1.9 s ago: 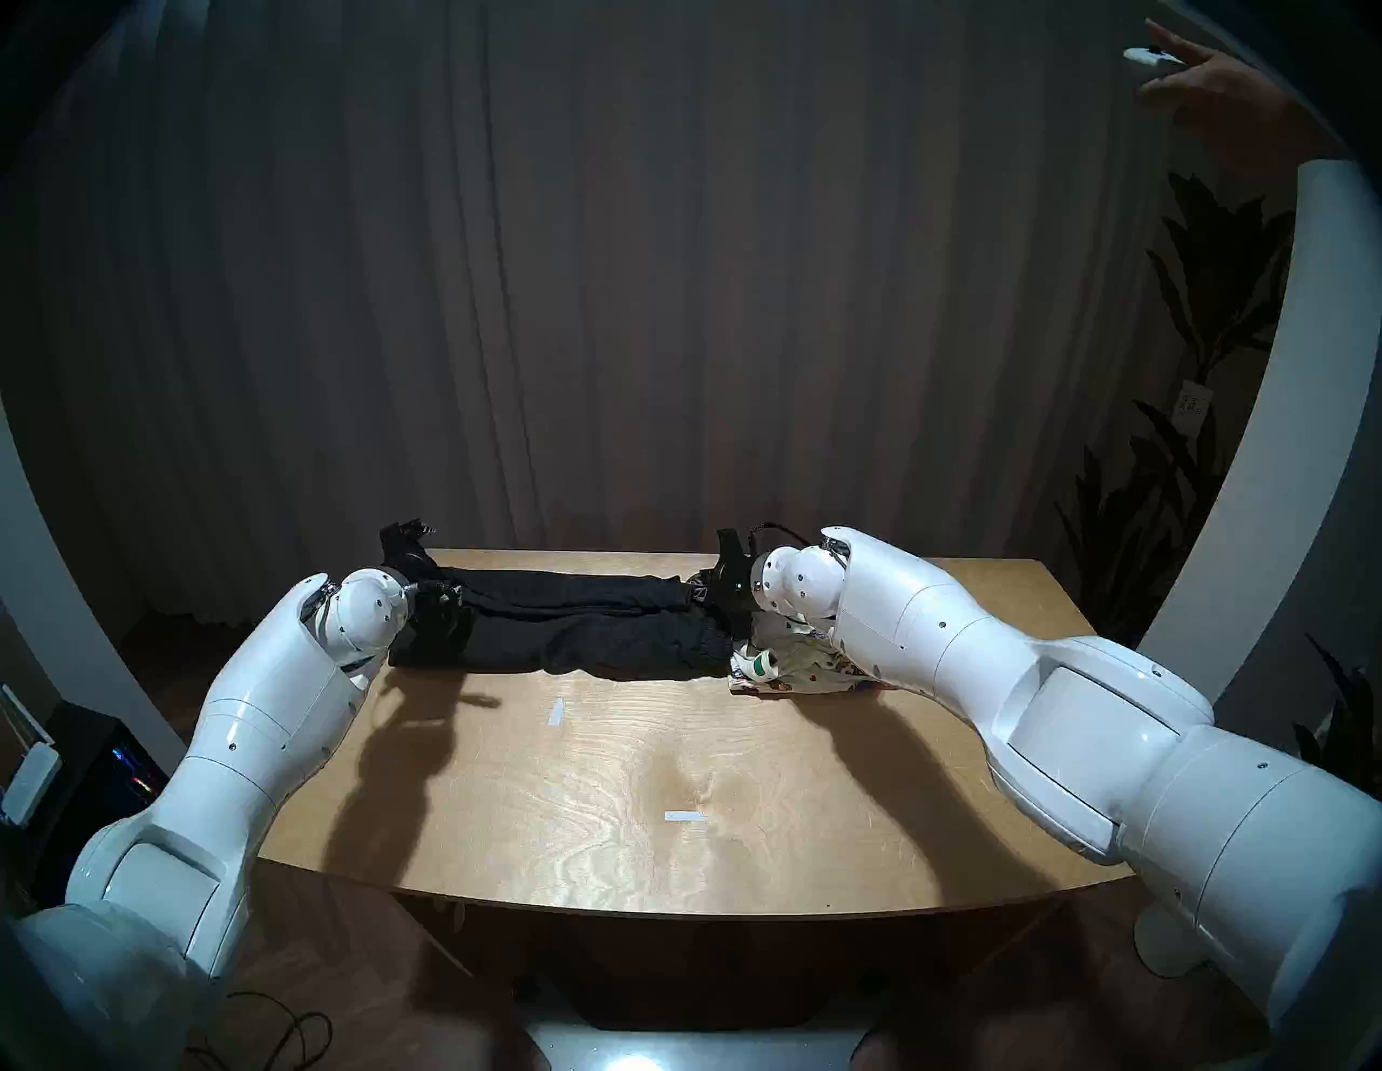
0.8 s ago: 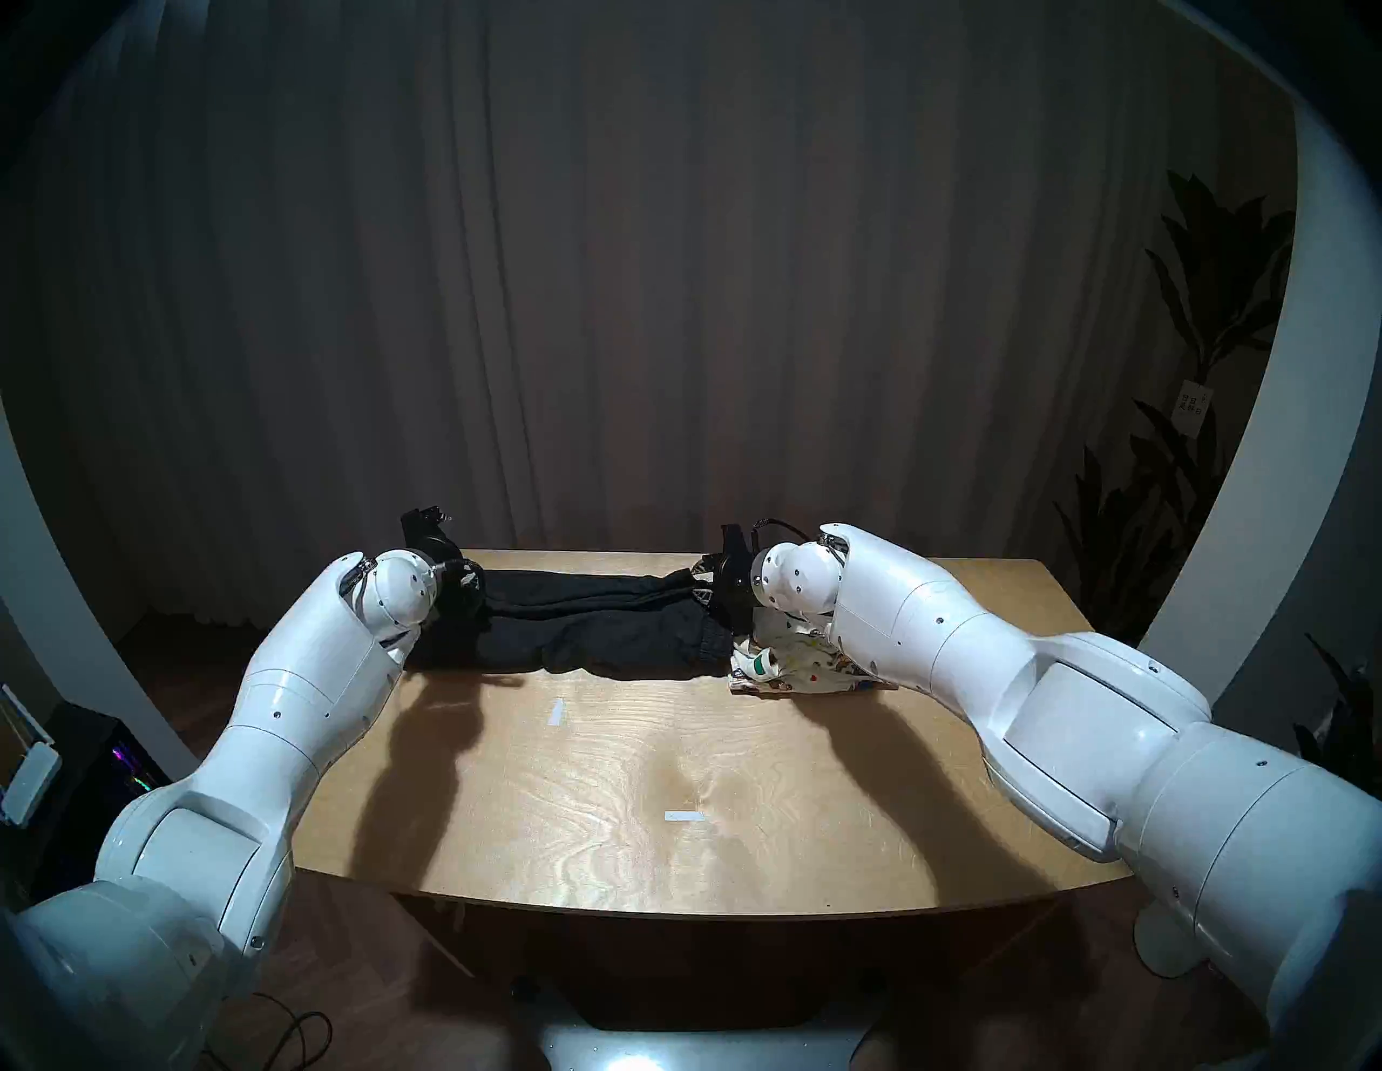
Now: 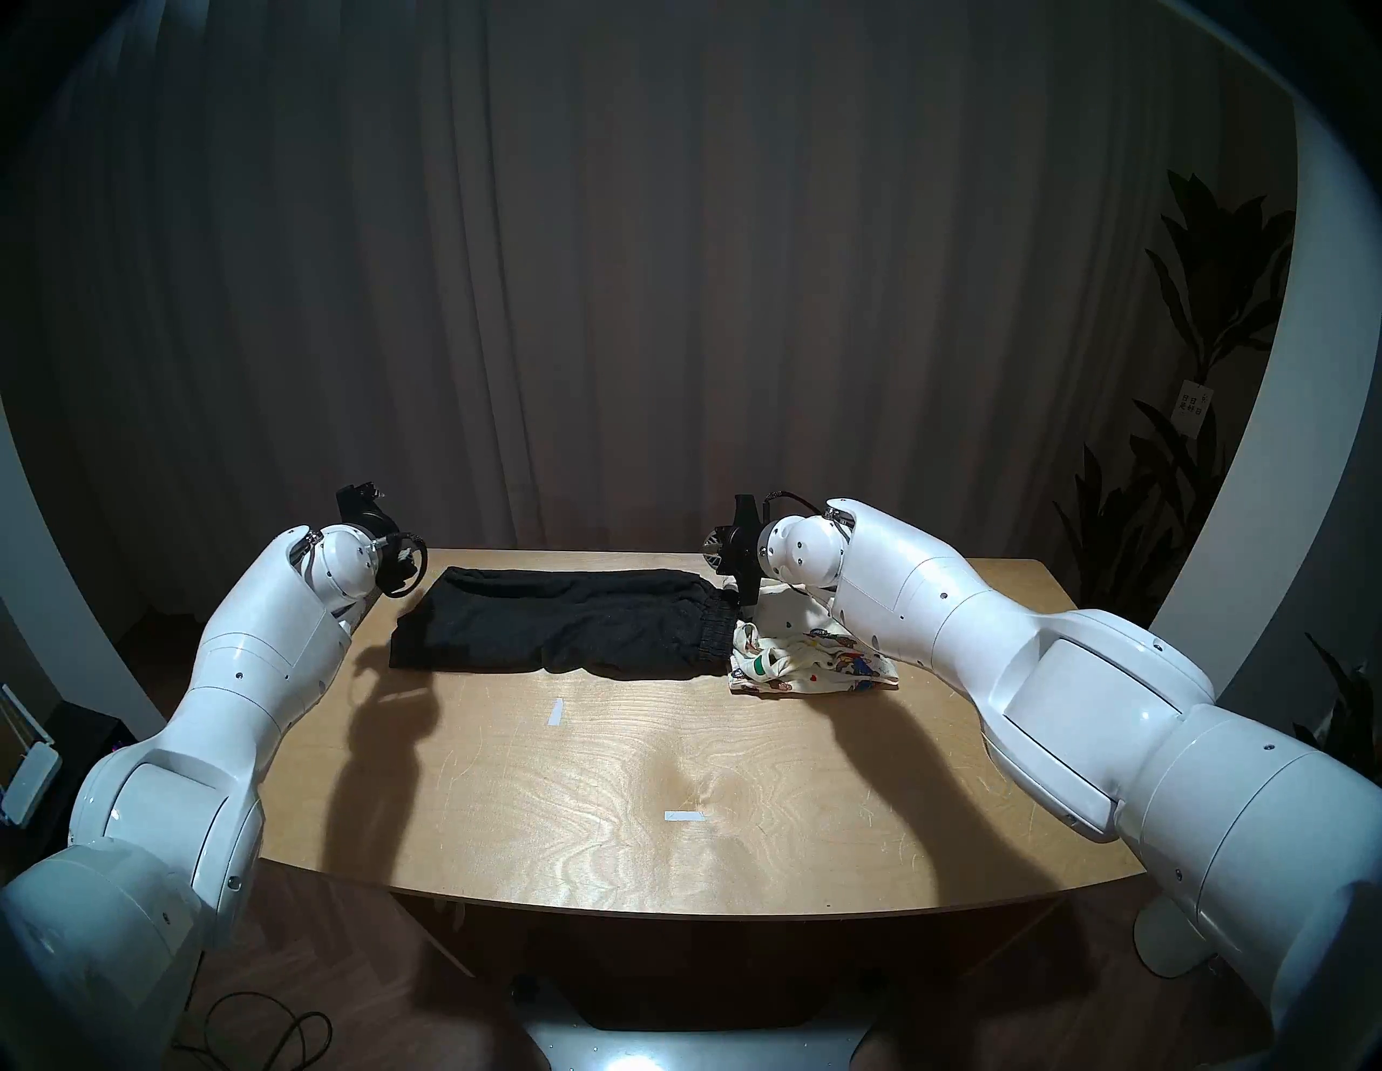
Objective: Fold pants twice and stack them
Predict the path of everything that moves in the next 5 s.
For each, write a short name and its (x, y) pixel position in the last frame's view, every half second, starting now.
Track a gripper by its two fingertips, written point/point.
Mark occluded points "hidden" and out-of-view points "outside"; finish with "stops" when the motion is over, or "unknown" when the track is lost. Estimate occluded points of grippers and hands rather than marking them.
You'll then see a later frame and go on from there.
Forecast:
robot's left gripper: (407, 544)/(382, 496) (380, 513)/(356, 464) (396, 501)/(377, 451) (414, 511)/(396, 461) (454, 546)/(437, 497) (452, 605)/(438, 559) (443, 591)/(433, 544) (415, 632)/(412, 579) (413, 671)/(415, 616) (410, 683)/(416, 628) (414, 670)/(418, 618)
robot's right gripper: (702, 556)/(702, 538) (713, 535)/(714, 511) (731, 500)/(731, 447) (749, 484)/(748, 431) (775, 479)/(774, 427) (782, 494)/(781, 442) (787, 490)/(788, 438) (795, 479)/(797, 428) (801, 482)/(799, 432) (805, 481)/(805, 430) (811, 484)/(811, 433)

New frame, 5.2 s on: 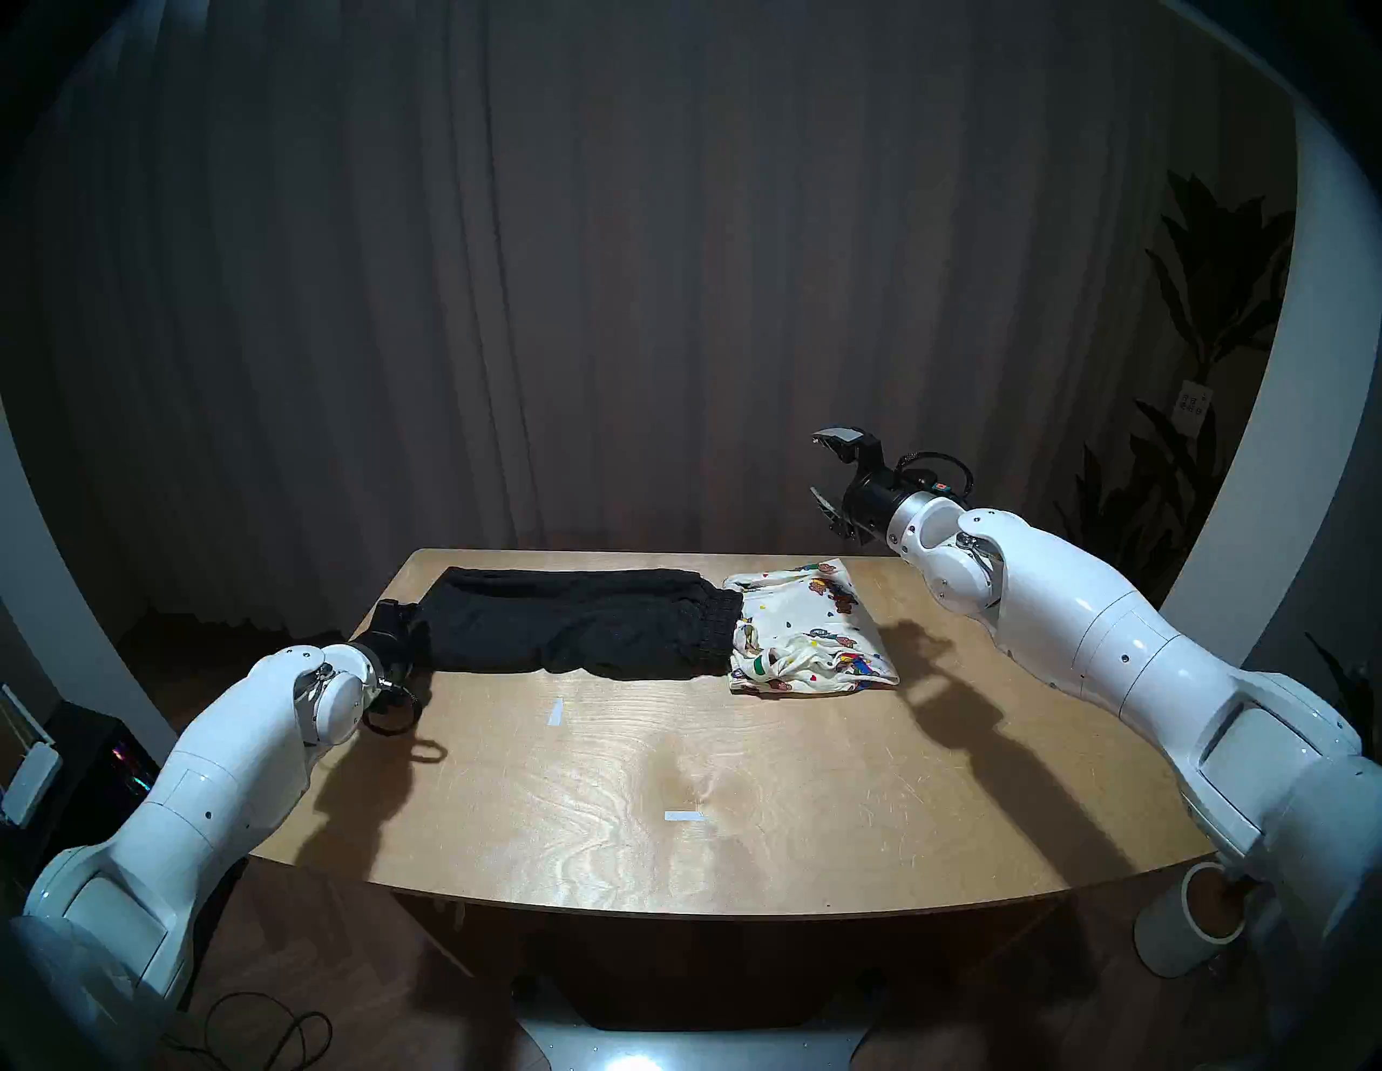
black pants: (568, 622) (568, 622) (568, 622) (568, 622) (574, 622) (585, 621) (599, 618) (613, 616) (622, 614) (630, 611) (637, 609)
robot's left gripper: (416, 665)/(422, 614) (422, 648)/(429, 601) (428, 638)/(435, 593) (434, 624)/(436, 613) (435, 616)/(435, 613) (467, 585)/(468, 582) (506, 563)/(507, 561) (546, 548)/(547, 546) (583, 542)/(584, 540) (618, 543)/(619, 541) (641, 532)/(641, 529)
robot's right gripper: (812, 484)/(812, 433) (809, 482)/(810, 431) (811, 482)/(812, 431) (815, 484)/(816, 433) (815, 486)/(817, 435) (819, 487)/(821, 436) (830, 486)/(834, 435) (841, 485)/(847, 434) (849, 487)/(854, 437) stops

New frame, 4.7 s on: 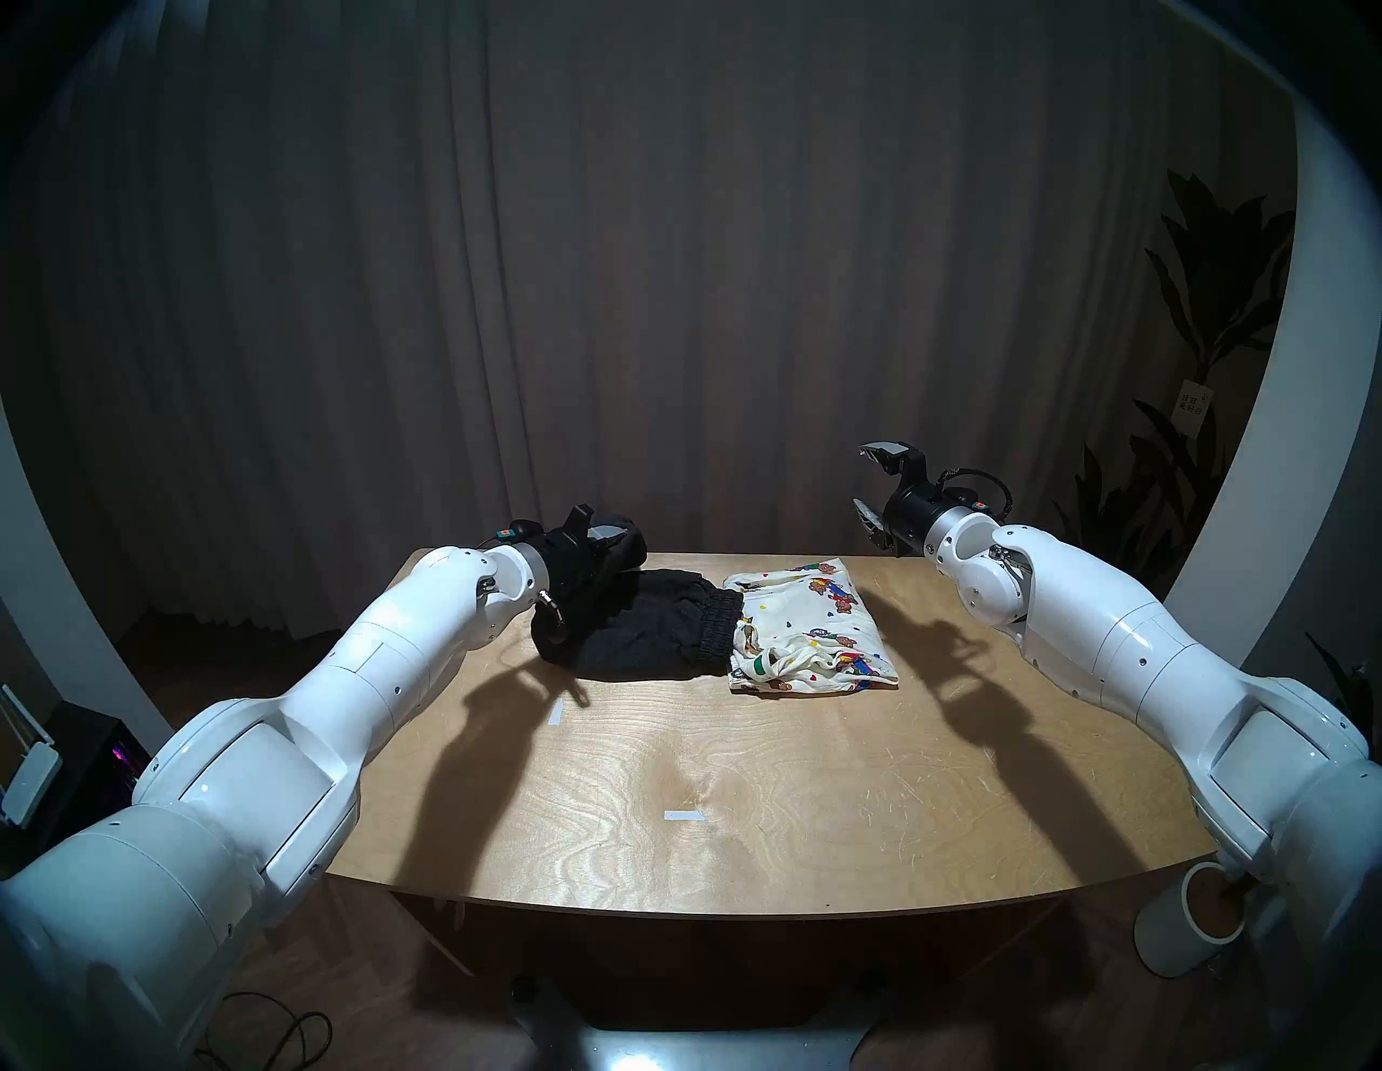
black pants: (633, 609) (639, 609) (645, 612) (652, 614) (654, 616) (654, 617) (656, 620) (659, 625) (662, 629) stops
robot's left gripper: (625, 536)/(626, 534) (655, 542)/(656, 539) (673, 563)/(674, 561) (691, 586)/(694, 584) (710, 611)/(722, 600) (714, 634)/(736, 611) (740, 644)/(762, 611) (755, 632)/(761, 588) (739, 648)/(742, 605) (764, 645)/(762, 599) (754, 671)/(759, 620)

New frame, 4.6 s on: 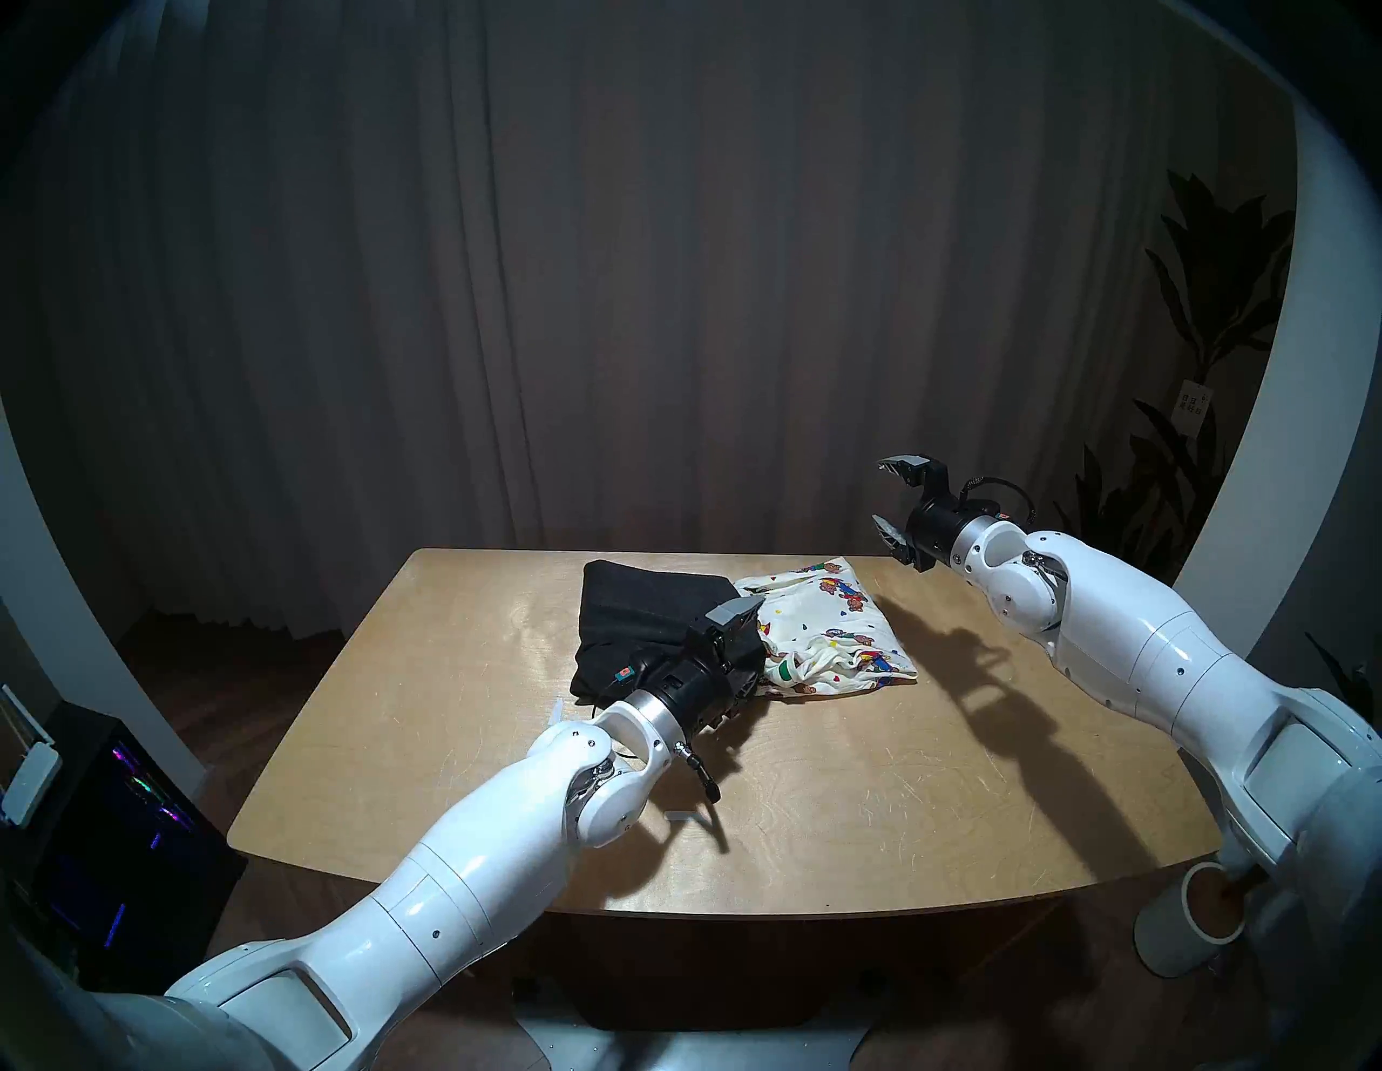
robot's left gripper: (768, 651)/(766, 603) (749, 673)/(755, 621) (755, 675)/(762, 618) (729, 672)/(733, 613) (717, 718)/(724, 658) (726, 732)/(733, 677) (770, 715)/(777, 663) (795, 697)/(801, 645) (800, 696)/(804, 642) stops
robot's right gripper: (874, 512)/(878, 461) (866, 509)/(871, 457) (863, 510)/(868, 458) (852, 522)/(856, 469) (888, 578)/(892, 522) (948, 641)/(948, 585) (955, 664)/(957, 608) (954, 662)/(956, 608) (943, 656)/(946, 602) stops

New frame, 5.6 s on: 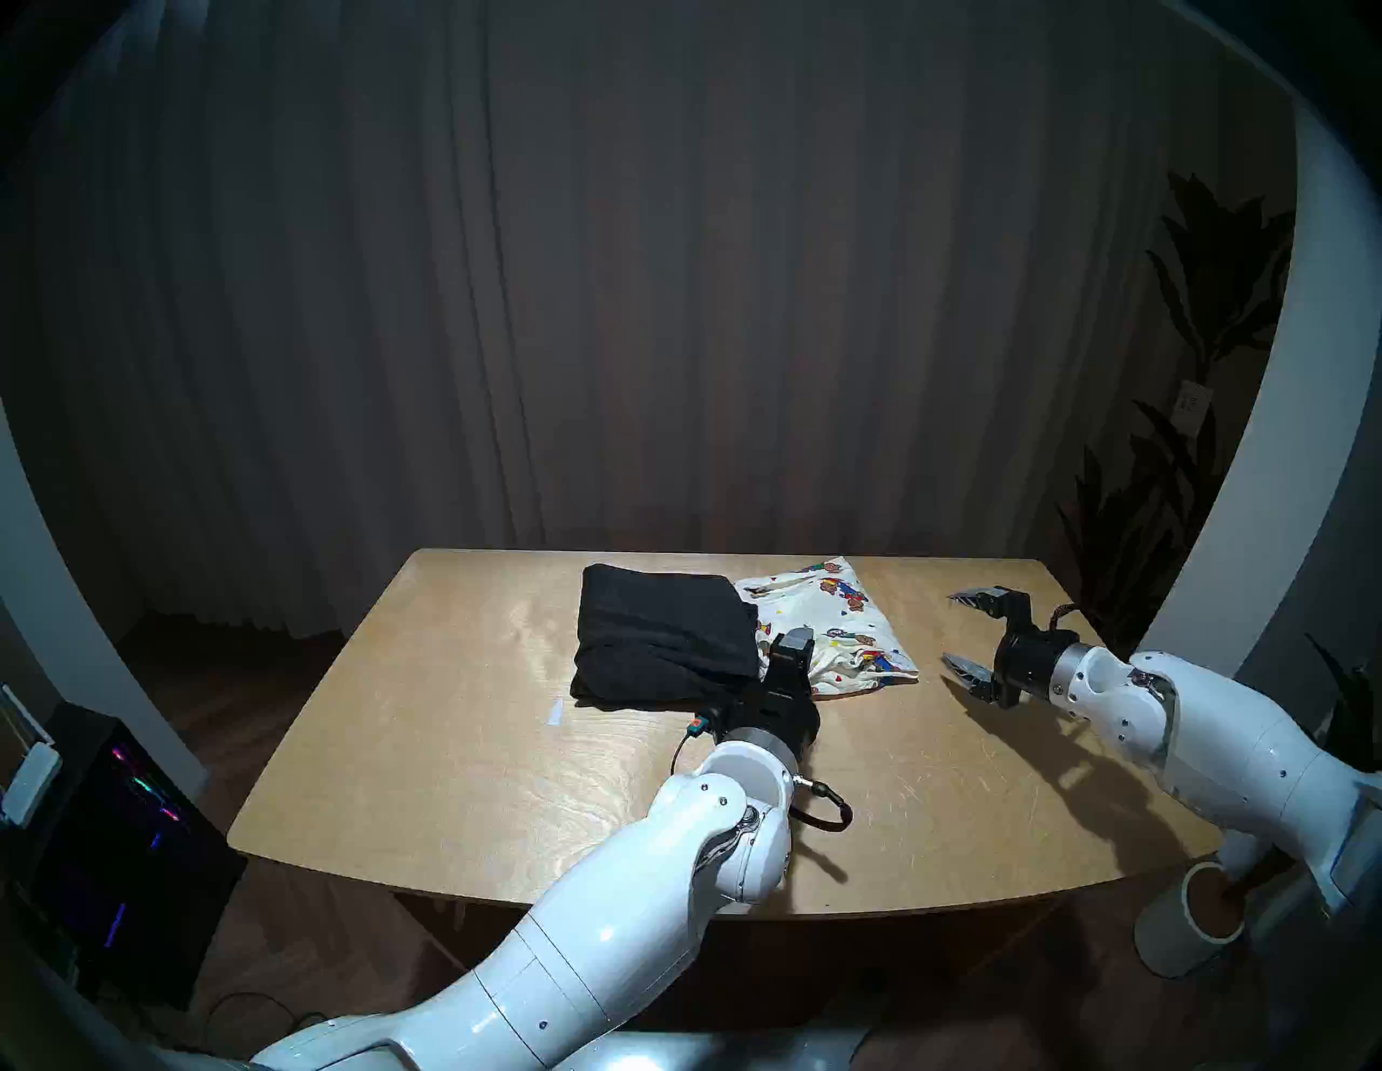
robot's left gripper: (811, 688)/(814, 634) (809, 686)/(812, 633) (810, 720)/(804, 665) (822, 717)/(836, 667) (824, 708)/(838, 657) (819, 704)/(826, 649) (805, 701)/(813, 647) (790, 697)/(797, 644) (783, 695)/(791, 641) (778, 683)/(785, 630) (784, 671)/(790, 620)
robot's right gripper: (943, 650)/(947, 597) (935, 645)/(940, 592) (928, 651)/(934, 597) (922, 672)/(929, 617) (920, 679)/(923, 625) (913, 687)/(913, 635) (909, 678)/(906, 629) (900, 668)/(896, 620) (892, 663)/(887, 617) (885, 656)/(879, 612) (876, 647)/(870, 604)

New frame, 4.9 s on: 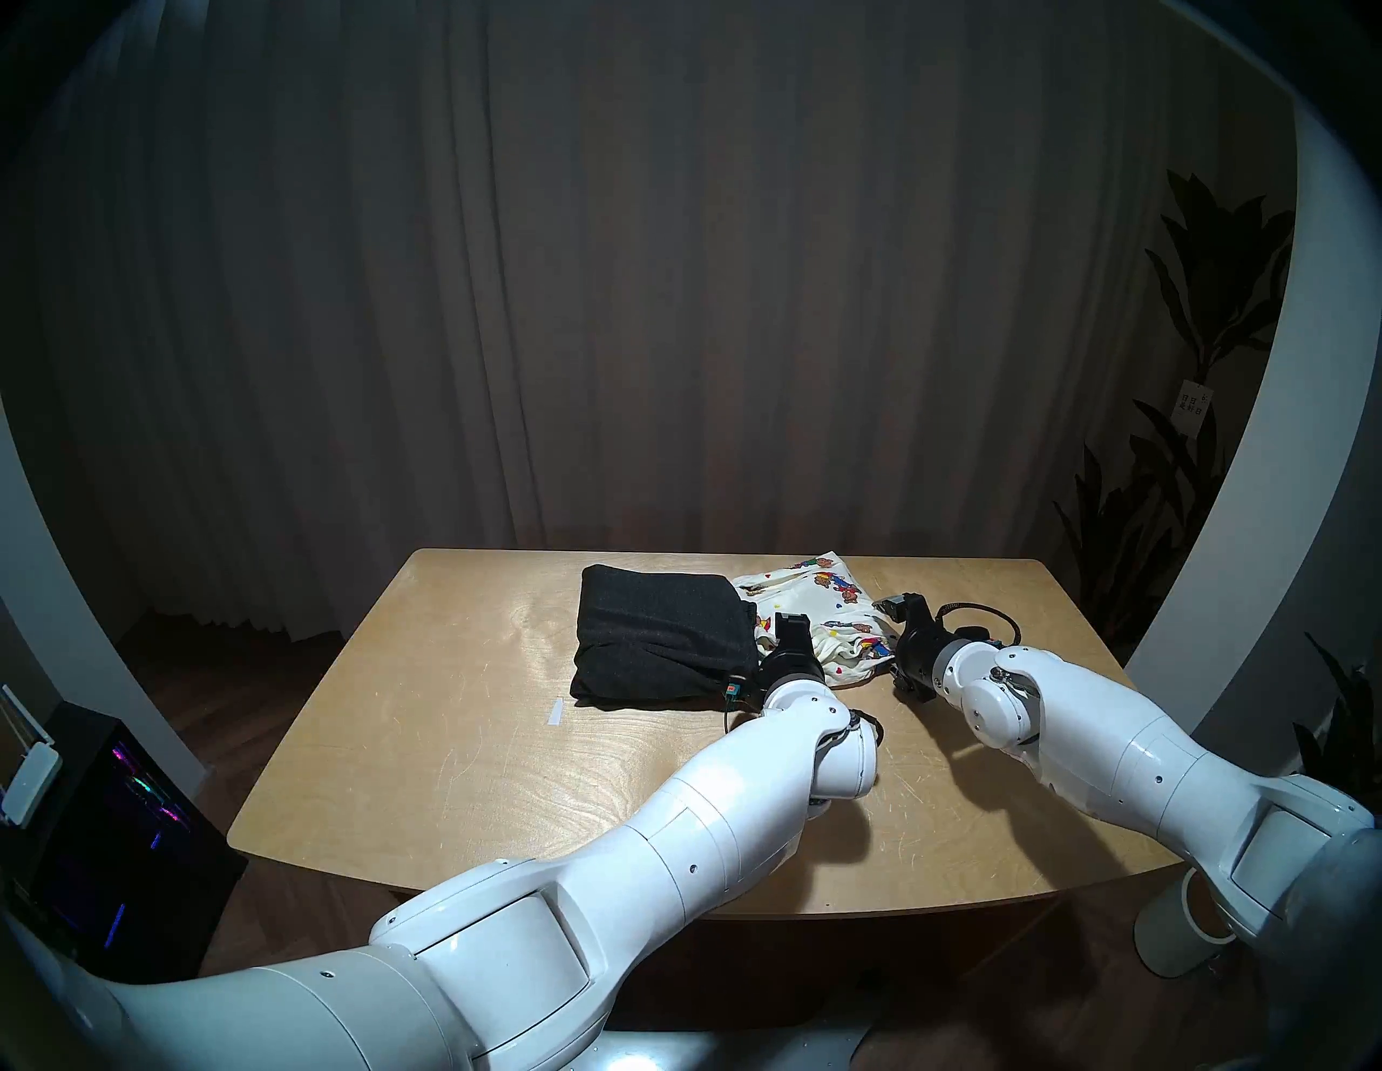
cream patterned folded pants: (816, 622) (814, 618) (817, 617) (820, 616) (817, 602) (820, 586) (824, 563) (818, 529) (808, 505) (762, 492) (706, 499)
robot's left gripper: (782, 673)/(789, 621) (790, 668)/(794, 626) (801, 650)/(802, 642) (807, 614)/(808, 612) (802, 602)/(802, 599) (798, 583)/(798, 581) (809, 554)/(810, 552) (799, 509)/(799, 507) (789, 481)/(790, 478) (746, 458)/(747, 456) (685, 462)/(686, 460)
robot's right gripper: (877, 648)/(872, 605) (872, 635)/(869, 617) (872, 627)/(872, 625) (875, 632)/(875, 631) (878, 603)/(878, 602) (876, 574)/(876, 572) (887, 544)/(888, 542) (890, 511)/(890, 509) (882, 481)/(883, 479) (840, 470)/(841, 469) (780, 479)/(781, 478)

